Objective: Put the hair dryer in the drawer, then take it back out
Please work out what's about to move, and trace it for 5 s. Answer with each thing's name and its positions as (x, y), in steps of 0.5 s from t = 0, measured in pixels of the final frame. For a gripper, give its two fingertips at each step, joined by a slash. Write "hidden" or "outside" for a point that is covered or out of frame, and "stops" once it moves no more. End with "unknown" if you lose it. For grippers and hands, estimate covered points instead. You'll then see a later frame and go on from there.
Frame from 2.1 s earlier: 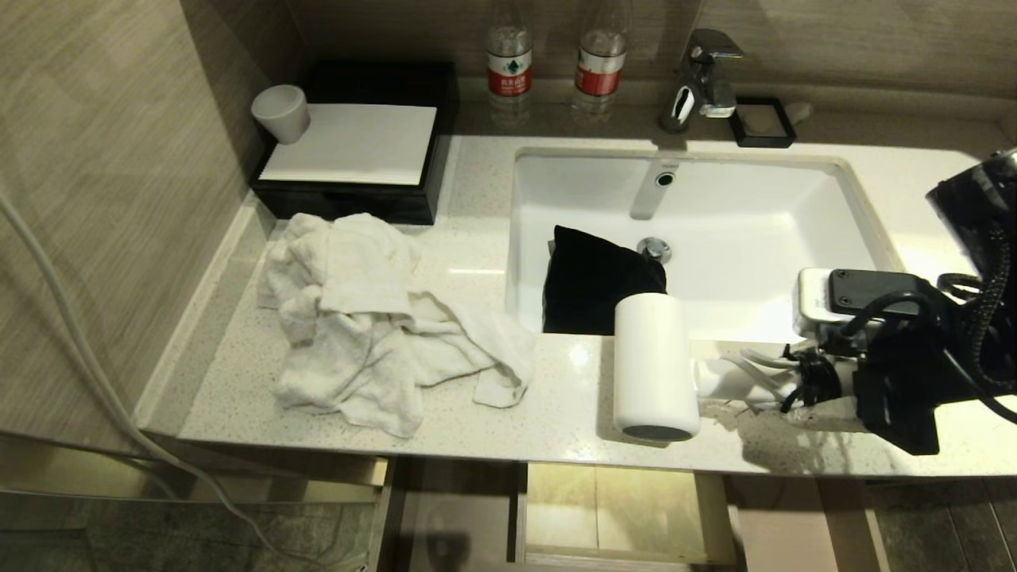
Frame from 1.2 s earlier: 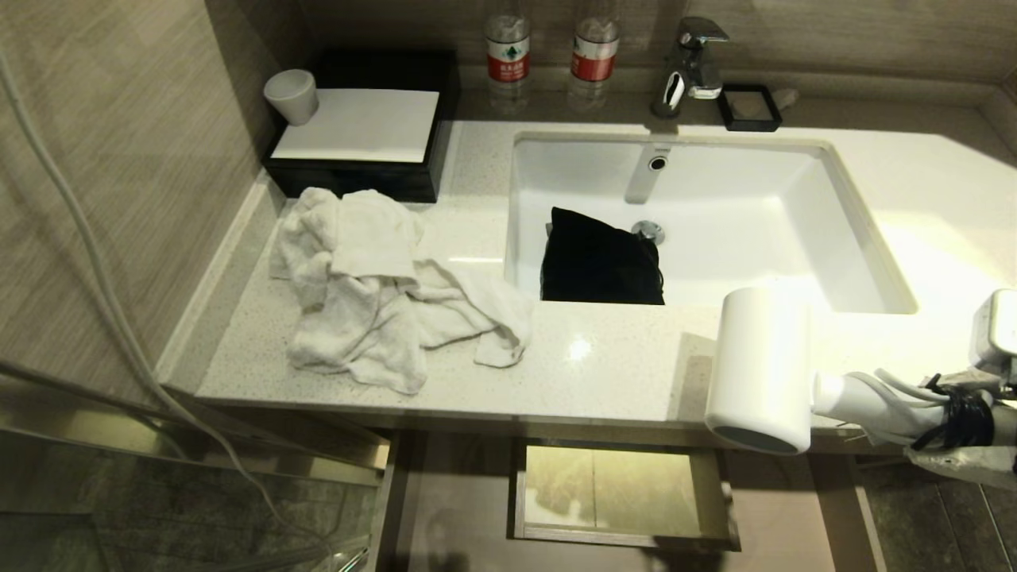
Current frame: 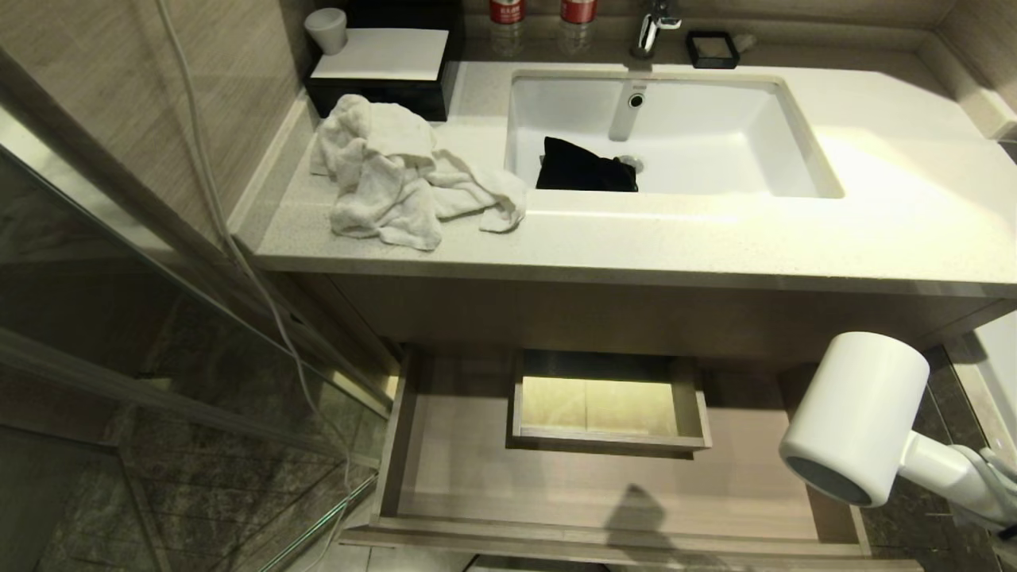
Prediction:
white hair dryer: (898, 442) (905, 448) (906, 454) (903, 464) (900, 475) (899, 479) (893, 472) (885, 458) (863, 430) (845, 406) (832, 374)
wooden drawer: (607, 450) (612, 424) (613, 418) (614, 413) (615, 408) (619, 402) (625, 395) stops
robot's right gripper: (1004, 548)/outside (1009, 562)/outside outside outside outside outside outside (973, 567)/(1010, 529) (911, 505)/(953, 487) (839, 441)/(877, 435) (847, 408)/(881, 404)

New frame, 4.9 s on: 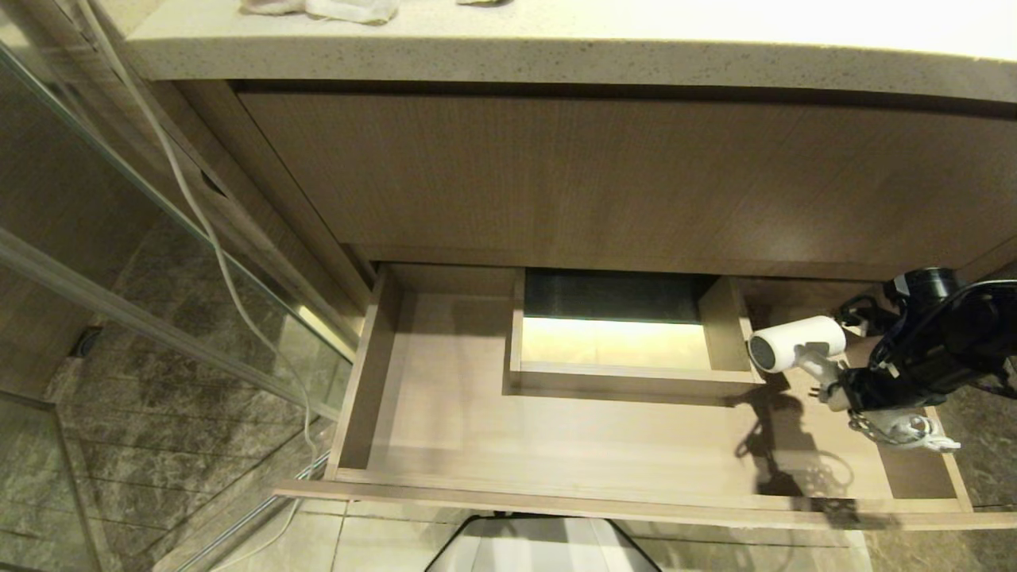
white hair dryer: (833, 375) (831, 371) (828, 368) (817, 374) (816, 383) (810, 395) stops
robot's right gripper: (836, 411)/(871, 407) (853, 400)/(887, 395) (825, 388)/(856, 384) (813, 397)/(841, 390) (814, 411)/(844, 404) (813, 412)/(847, 403) (818, 413)/(870, 399) (895, 439)/(926, 431) (972, 570)/(974, 570) outside/(940, 570) (910, 541)/(912, 540)

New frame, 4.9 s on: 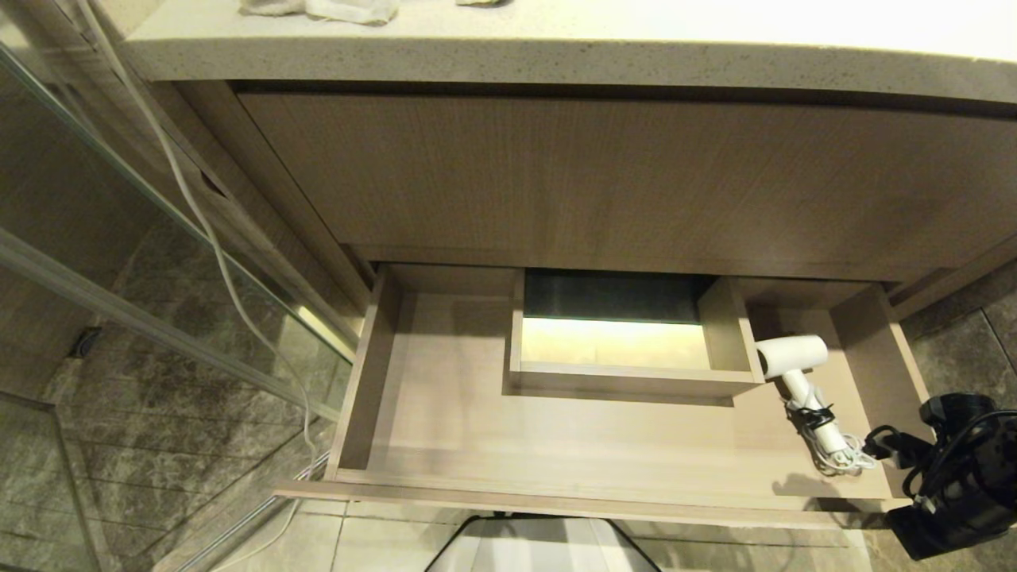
wooden drawer: (632, 397) (630, 359) (628, 321) (626, 286) stops
robot's right gripper: (914, 548)/(915, 547) (901, 453)/(903, 452) (881, 359)/(882, 359) (893, 396)/(895, 396) (964, 455)/(966, 455) outside outside stops

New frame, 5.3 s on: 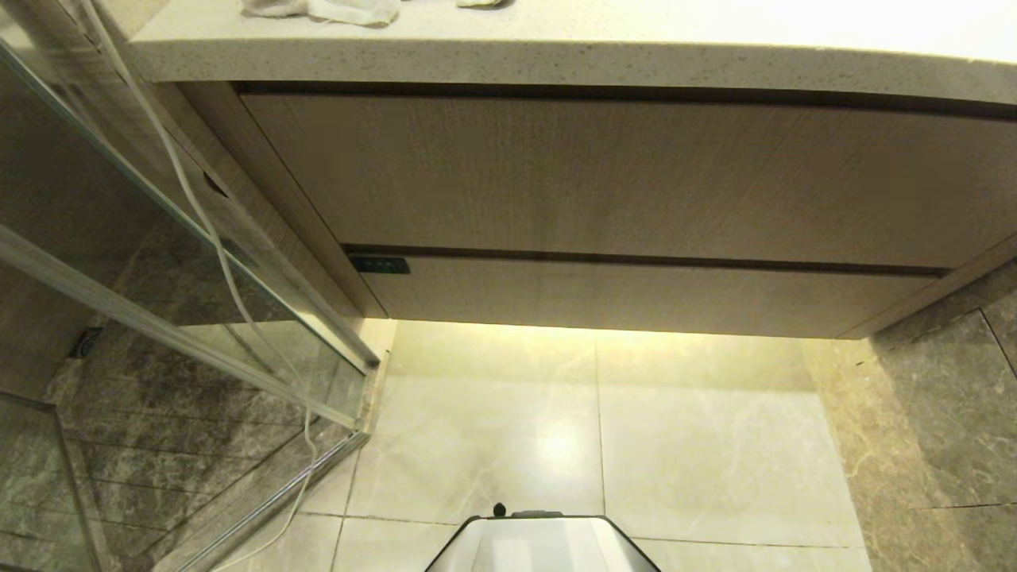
robot's right gripper: outside outside (857, 390)/(859, 389) (696, 394)/(718, 365) (704, 396)/(715, 337) (676, 364)/(692, 300) (664, 349)/(680, 285) (674, 351)/(690, 288) (681, 344)/(698, 282) (680, 333)/(699, 273) (676, 325)/(697, 266)

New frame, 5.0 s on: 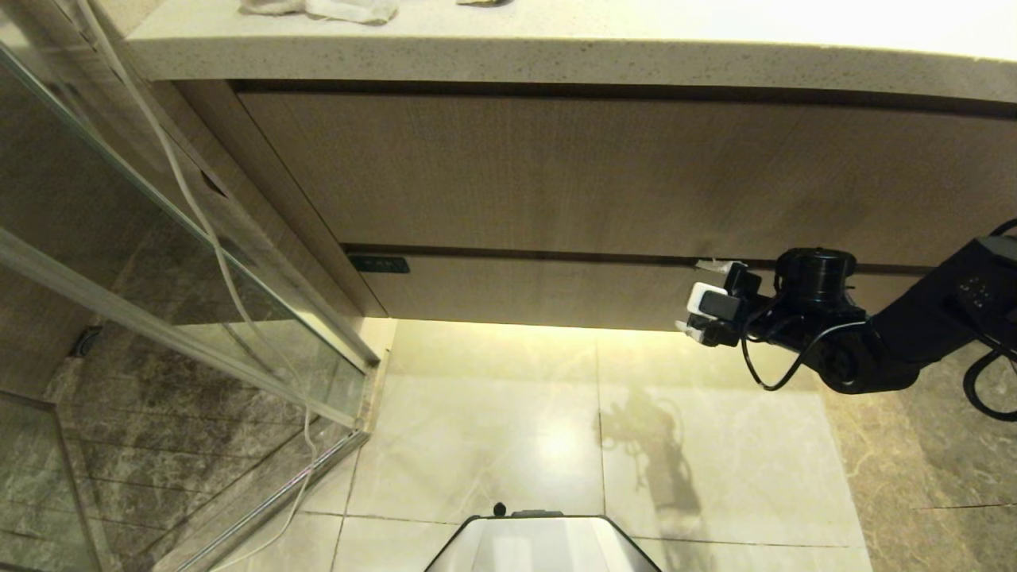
wooden drawer: (626, 286) (626, 286) (626, 286) (626, 286) (626, 286) (626, 286) (626, 289) (626, 297) (627, 311) (628, 317) (628, 322)
robot's right gripper: (676, 325)/(697, 266) (676, 327)/(697, 270) (673, 323)/(695, 267) (672, 316)/(695, 261) (672, 319)/(694, 266) (673, 328)/(696, 276) (685, 344)/(708, 292) (692, 359)/(713, 305) (690, 369)/(709, 314) (701, 375)/(722, 316) (731, 392)/(754, 327)

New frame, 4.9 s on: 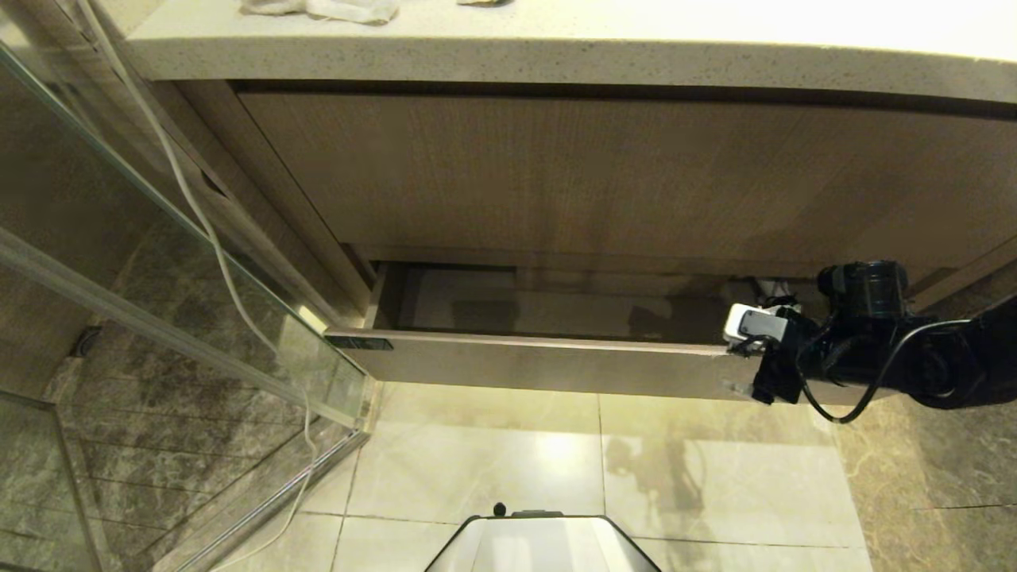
white hair dryer: (775, 291) (782, 306) (787, 322) (794, 340) (802, 362) (807, 381) (810, 391) stops
wooden drawer: (628, 319) (628, 328) (629, 340) (629, 355) (631, 371) (632, 385) stops
robot's right gripper: (723, 388)/(743, 323) (743, 403)/(787, 354) (803, 368)/(821, 358) (870, 368)/(872, 367) (860, 366)/(862, 365) (849, 376)/(891, 371) (811, 380)/(864, 377) (794, 395)/(846, 386) (799, 400)/(853, 392) (786, 403)/(836, 396) (791, 409)/(832, 404)

